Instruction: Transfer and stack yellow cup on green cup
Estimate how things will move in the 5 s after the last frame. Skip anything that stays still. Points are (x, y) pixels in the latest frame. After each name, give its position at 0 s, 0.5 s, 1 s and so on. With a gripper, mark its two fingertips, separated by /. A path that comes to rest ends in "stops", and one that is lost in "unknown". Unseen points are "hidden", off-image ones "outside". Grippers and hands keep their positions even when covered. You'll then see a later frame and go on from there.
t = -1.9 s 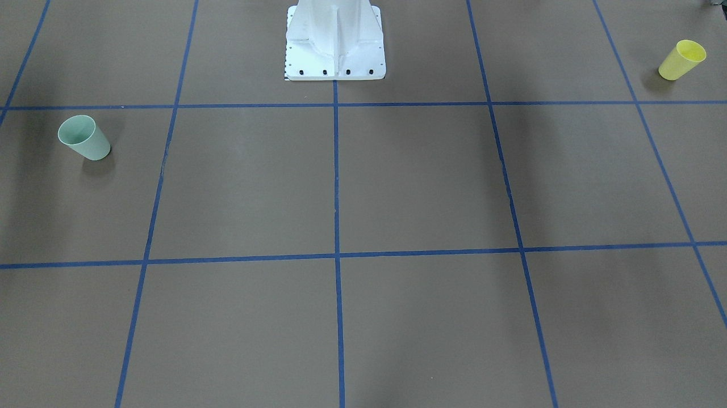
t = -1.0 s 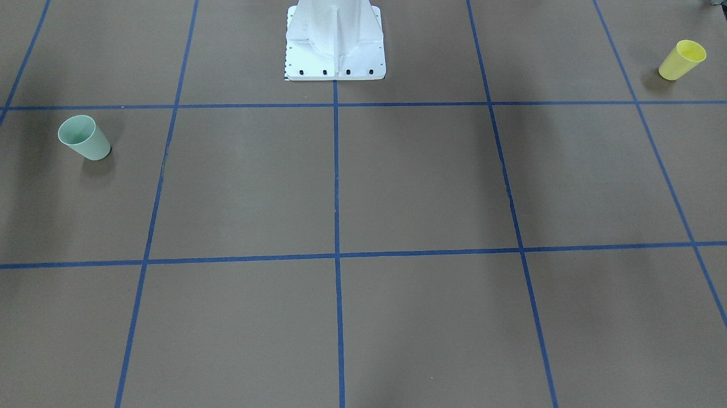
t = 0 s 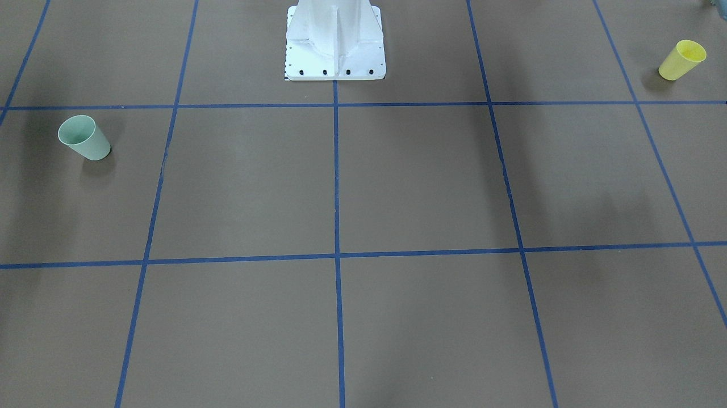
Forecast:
robot's left gripper: outside outside/(706, 127) (703, 117)/(683, 145) (677, 107)/(677, 140) (688, 68)/(703, 97) (670, 57)/(692, 81) (667, 54)/(690, 76) (666, 55)/(688, 77) (669, 54)/(691, 76) stops
robot's right gripper: outside outside outside (5, 200)/outside (26, 205)/outside stops

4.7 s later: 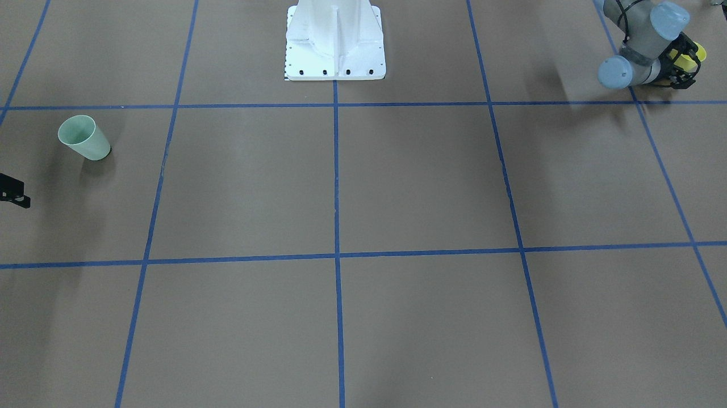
yellow cup: (684, 61) (685, 61) hidden hidden hidden hidden hidden (571, 267) (446, 239) (377, 212) (346, 185)
robot's left gripper: (671, 53)/(693, 75) (675, 54)/(694, 73) (690, 49)/(704, 66) (721, 40)/outside outside outside (715, 236)/(701, 258) (578, 286)/(550, 296) (446, 261)/(414, 254) (363, 232)/(338, 214) (326, 203)/(306, 181)
robot's right gripper: (28, 205)/outside (29, 205)/outside (30, 203)/outside (31, 203)/outside (33, 204)/outside (34, 206)/outside (34, 208)/outside (45, 224)/outside (98, 239)/(50, 249) (175, 225)/(130, 238) (241, 203)/(201, 219)

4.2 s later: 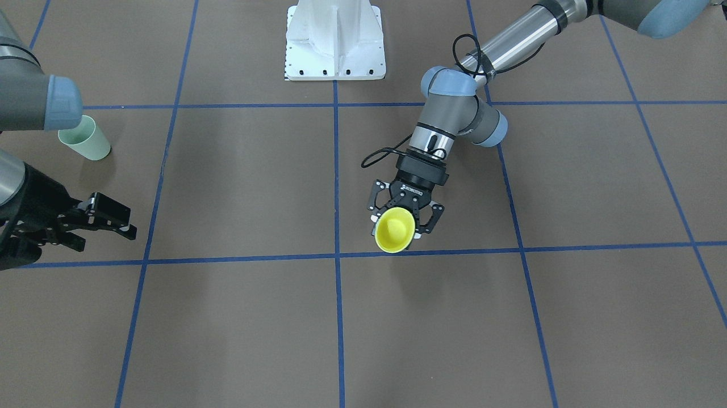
yellow cup: (395, 228) (364, 201) (333, 174) (311, 155) (311, 152) (311, 150) (309, 150) (307, 149) (308, 148) (309, 146) (296, 145)
robot's left gripper: (404, 248)/(375, 236) (346, 220)/(324, 200) (318, 192)/(300, 169) (314, 178)/(297, 154) (315, 176)/(298, 152) (312, 175)/(296, 150) (311, 174)/(295, 150) (309, 173)/(293, 148) (308, 172)/(292, 148) (308, 172)/(292, 147) (310, 171)/(287, 137)
robot's right gripper: (133, 236)/(85, 247) (202, 216)/(159, 231) (263, 193)/(223, 211) (289, 175)/(252, 197) (298, 165)/(262, 187) (302, 157)/(271, 176) (301, 155)/(276, 170) (300, 154)/(280, 166) (300, 153)/(283, 163) (295, 155)/(289, 160) (292, 155)/(290, 156)

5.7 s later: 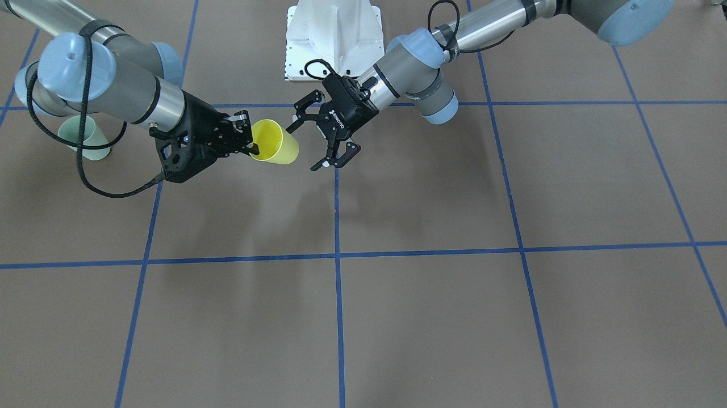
yellow cup: (274, 143) (185, 141) (95, 139) (34, 135) (40, 125) (47, 116) (53, 113) (58, 115) (63, 116) (70, 123) (78, 131)
robot's left gripper: (311, 168)/(288, 134) (323, 181)/(295, 150) (352, 213)/(318, 188) (401, 259)/(361, 241) (442, 286)/(399, 274) (449, 288)/(405, 277) (449, 288)/(405, 276) (449, 288)/(405, 276) (449, 288)/(405, 276) (449, 288)/(405, 276) (461, 292)/(416, 281)
robot's right gripper: (258, 152)/(256, 153) (152, 162)/(151, 162) (40, 156)/(39, 156) (6, 127)/(5, 127) (26, 115)/(25, 115) (28, 110)/(26, 110) (32, 111)/(31, 111) (37, 112)/(36, 113) (42, 115)/(41, 115) (47, 116)/(42, 117) (49, 120)/(19, 122)

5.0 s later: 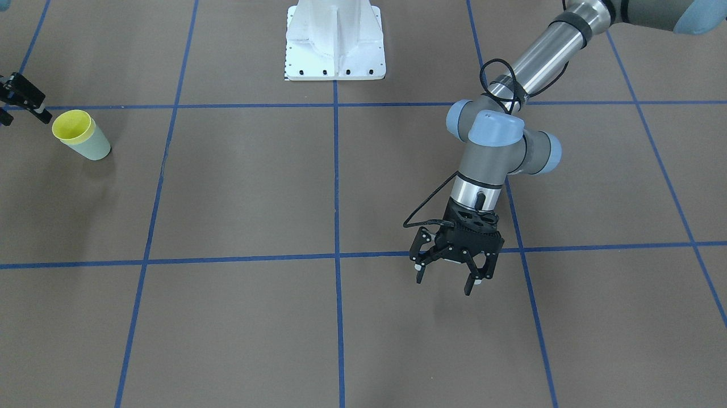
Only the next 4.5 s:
robot's left gripper: (462, 292)/(418, 281) (540, 281)/(491, 277) (659, 238)/(609, 230) outside/(701, 191) outside/(719, 164) outside outside outside outside outside
robot's right gripper: (49, 122)/(17, 124) (33, 170)/outside outside outside outside outside outside outside stops

